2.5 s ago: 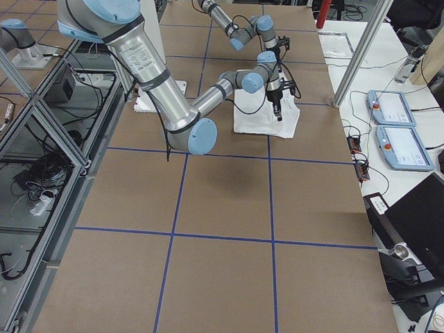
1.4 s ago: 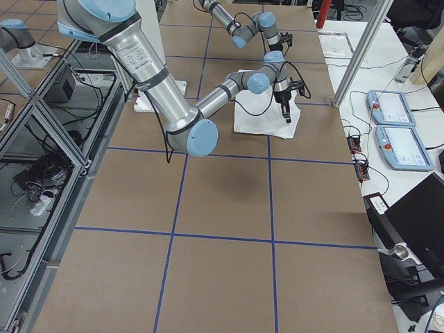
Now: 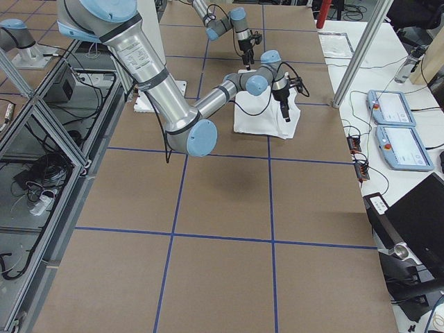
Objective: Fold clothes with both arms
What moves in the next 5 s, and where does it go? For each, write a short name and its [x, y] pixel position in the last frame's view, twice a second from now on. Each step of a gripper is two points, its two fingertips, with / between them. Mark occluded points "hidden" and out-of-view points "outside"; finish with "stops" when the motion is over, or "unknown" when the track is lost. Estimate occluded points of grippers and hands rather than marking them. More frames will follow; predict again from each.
white shirt: [266, 105] [266, 105] [266, 105] [268, 101] [274, 92] [279, 83] [281, 81] stops
robot's left gripper: [253, 65]/[249, 71] [247, 69]/[243, 75] [243, 75]/[241, 78] [241, 75]/[241, 75] [262, 60]/[262, 60] [292, 54]/[292, 55] [304, 53]/[304, 54] [302, 46]/[299, 53] [300, 44]/[297, 52] stops
robot's right gripper: [287, 111]/[288, 122] [286, 111]/[287, 122] [286, 111]/[287, 122] [286, 111]/[287, 122] [285, 110]/[286, 121] [284, 105]/[285, 116] [281, 99]/[281, 111] [277, 90]/[274, 102] [269, 91]/[266, 99] [264, 97]/[262, 103] [262, 99]/[261, 105]

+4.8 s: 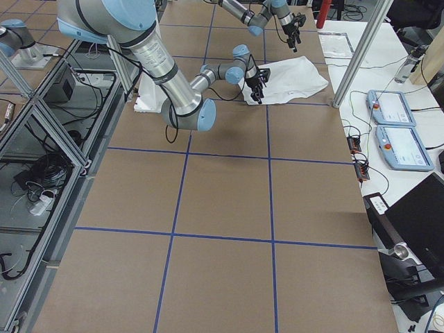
white shirt: [283, 81] [283, 81] [283, 81] [283, 81] [283, 81] [281, 84] [277, 88] [269, 90] [262, 92] stops
robot's right gripper: [263, 98]/[261, 104] [262, 100]/[260, 105] [261, 101]/[260, 106] [261, 101]/[260, 104] [260, 102]/[260, 102] [261, 104]/[261, 104] [246, 105]/[246, 105] [232, 99]/[232, 99] [229, 97]/[229, 98] [245, 90]/[244, 97] [260, 83]/[258, 91]

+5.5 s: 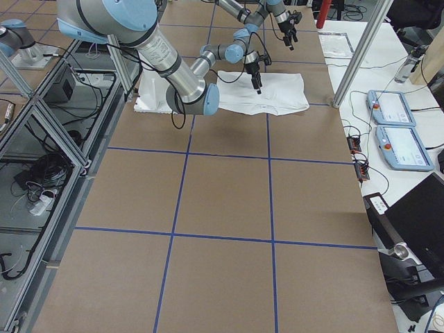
robot's right gripper: [261, 88]/[260, 94] [255, 89]/[255, 96] [251, 94]/[253, 99] [249, 98]/[252, 102] [244, 110]/[247, 113] [247, 112]/[252, 117] [261, 92]/[263, 101] [270, 90]/[271, 100] [271, 94]/[271, 99] [271, 97]/[271, 97] [270, 102]/[270, 102]

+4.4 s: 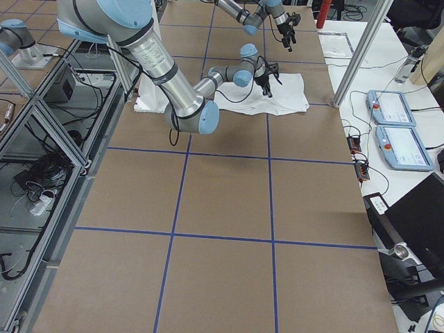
robot's left gripper: [295, 45]/[291, 52] [295, 45]/[291, 53] [294, 45]/[290, 53] [294, 45]/[290, 53] [292, 45]/[288, 52] [269, 47]/[264, 51] [241, 57]/[238, 60] [228, 68]/[226, 72] [225, 72]/[223, 77] stops
robot's right gripper: [271, 97]/[271, 97] [270, 100]/[270, 100] [270, 107]/[270, 107] [269, 105]/[270, 109] [266, 96]/[267, 108] [246, 101]/[246, 114] [225, 97]/[222, 110] [219, 94]/[216, 107] stops

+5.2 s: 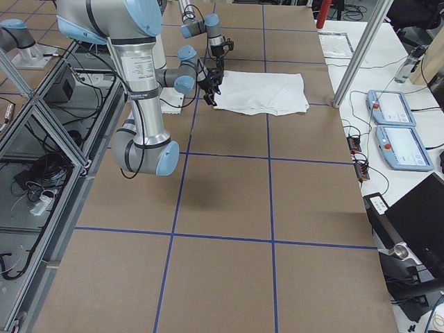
white shirt: [262, 92] [262, 92] [262, 92] [262, 92] [262, 92] [262, 92] [262, 92] [261, 92] [261, 92] [260, 92] [250, 89]
robot's left gripper: [223, 75]/[222, 77] [222, 76]/[222, 76] [222, 76]/[222, 76] [222, 75]/[222, 75] [222, 75]/[222, 75] [222, 75]/[222, 75] [222, 75]/[222, 75] [222, 75]/[222, 75] [222, 74]/[222, 74] [220, 71]/[220, 71] [214, 59]/[214, 59]
robot's right gripper: [218, 93]/[216, 106] [219, 93]/[216, 106] [222, 94]/[215, 107] [223, 97]/[215, 108] [223, 97]/[214, 107] [221, 97]/[213, 106] [221, 97]/[213, 105] [221, 97]/[214, 104] [218, 100]/[218, 100] [218, 93]/[217, 93] [214, 83]/[214, 84]

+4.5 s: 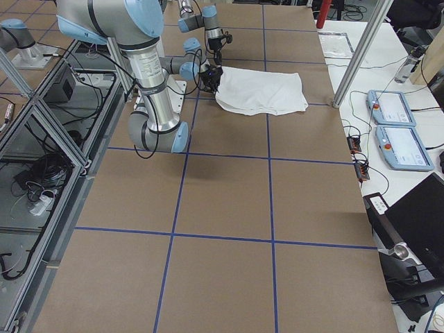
white shirt: [260, 92] [250, 89] [240, 87] [245, 88] [250, 89] [253, 90] [255, 91] stops
robot's left gripper: [220, 70]/[220, 70] [214, 58]/[214, 58] [208, 47]/[208, 47] [217, 53]/[217, 53] [244, 55]/[244, 55] [265, 61]/[265, 61] [271, 70]/[271, 70] [272, 68]/[272, 71] [280, 52]/[277, 60] [280, 49]/[276, 56] [280, 49]/[276, 56]
robot's right gripper: [218, 93]/[217, 93] [214, 83]/[213, 83] [209, 73]/[209, 73] [220, 72]/[219, 73] [245, 73]/[244, 73] [267, 78]/[266, 78] [272, 86]/[272, 87] [273, 85]/[271, 88] [273, 78]/[267, 88] [276, 86]/[269, 95] [281, 90]/[277, 99]

